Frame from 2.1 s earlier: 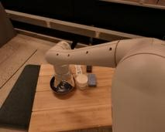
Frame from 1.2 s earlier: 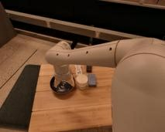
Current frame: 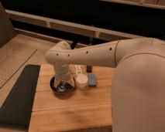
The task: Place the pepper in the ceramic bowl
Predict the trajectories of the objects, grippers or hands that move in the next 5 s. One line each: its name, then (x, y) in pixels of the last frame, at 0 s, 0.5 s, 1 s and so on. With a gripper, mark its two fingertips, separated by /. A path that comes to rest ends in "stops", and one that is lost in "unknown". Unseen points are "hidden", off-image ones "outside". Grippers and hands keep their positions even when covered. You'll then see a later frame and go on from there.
robot's right gripper: (58, 88)/(74, 86) (59, 77)/(75, 73) (59, 66)/(74, 61) (60, 67)/(74, 61) (65, 65)/(77, 59) (67, 64)/(79, 59) (69, 64)/(80, 59) (66, 65)/(76, 59) (64, 66)/(73, 59) (62, 64)/(70, 56) (61, 68)/(69, 60)

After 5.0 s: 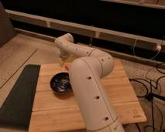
red chili pepper: (69, 69) (69, 69) (69, 69) (69, 68) (68, 63) (59, 57) (54, 57) (62, 70) (68, 81) (66, 82) (60, 79)
robot's right gripper: (61, 68)/(69, 60) (64, 71)/(71, 63) (66, 71)/(71, 66) (67, 68)/(68, 67) (64, 59)/(65, 58) (53, 54)/(53, 53) (50, 56)/(50, 55) (61, 71)/(62, 70) (67, 82)/(68, 81) (61, 79)/(65, 76) (51, 79)/(61, 71)

